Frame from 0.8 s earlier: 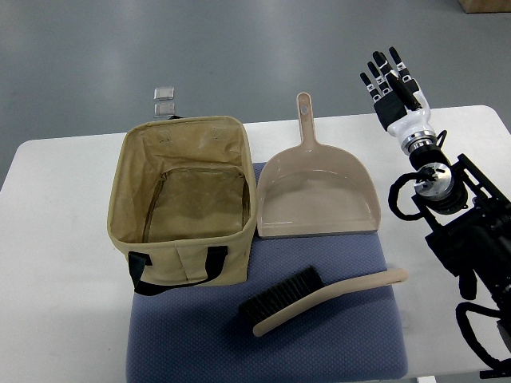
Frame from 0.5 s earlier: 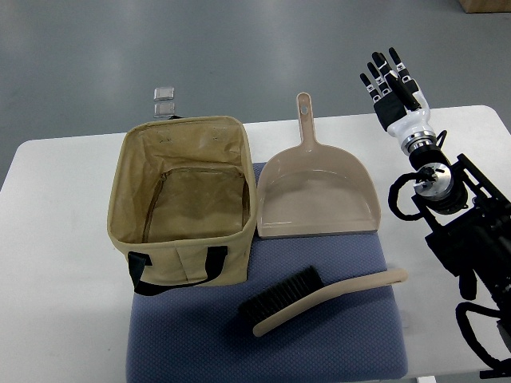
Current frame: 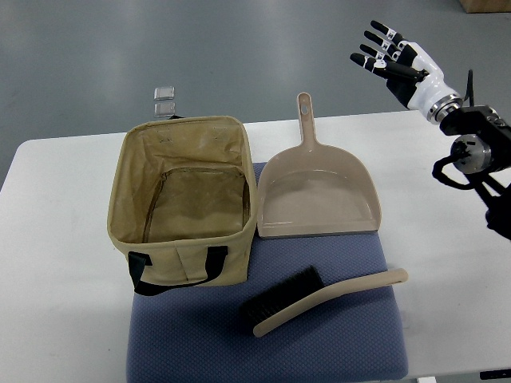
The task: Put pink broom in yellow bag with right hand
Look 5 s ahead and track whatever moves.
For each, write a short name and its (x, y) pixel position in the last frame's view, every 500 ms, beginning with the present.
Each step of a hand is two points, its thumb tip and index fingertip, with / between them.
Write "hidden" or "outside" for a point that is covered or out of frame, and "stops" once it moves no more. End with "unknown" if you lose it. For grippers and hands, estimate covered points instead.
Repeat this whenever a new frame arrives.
pink broom with black bristles: (316, 299) (316, 299) (316, 299) (316, 299) (316, 299) (316, 299) (317, 295) (320, 285) (326, 264) (344, 195) (330, 117)
black and white robot hand: (352, 57)/(373, 23) (390, 160)/(353, 99) (377, 223)/(335, 165) (369, 283)/(326, 227) (374, 305)/(331, 255) (374, 301)/(341, 267) (370, 292)/(346, 269) (369, 275)/(352, 256) (373, 250)/(361, 234) (395, 188)/(386, 170) (387, 111)/(379, 91)

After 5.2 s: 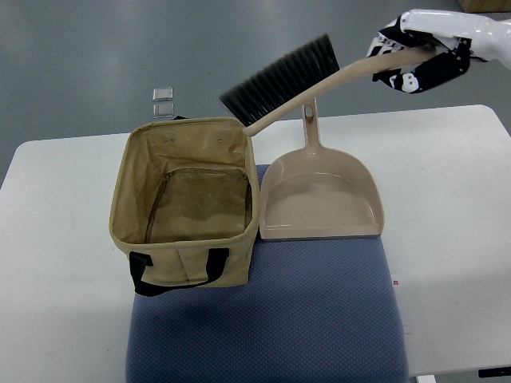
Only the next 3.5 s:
pink broom with black bristles: (316, 84) (192, 103) (195, 136) (199, 170) (202, 196) stops
black and white robot hand: (377, 77)/(368, 55) (255, 87)/(244, 67) (253, 115)/(230, 88) (250, 144)/(216, 109) (255, 143)/(220, 108) (288, 32)/(293, 17) (349, 21)/(363, 9) (402, 32)/(417, 18)

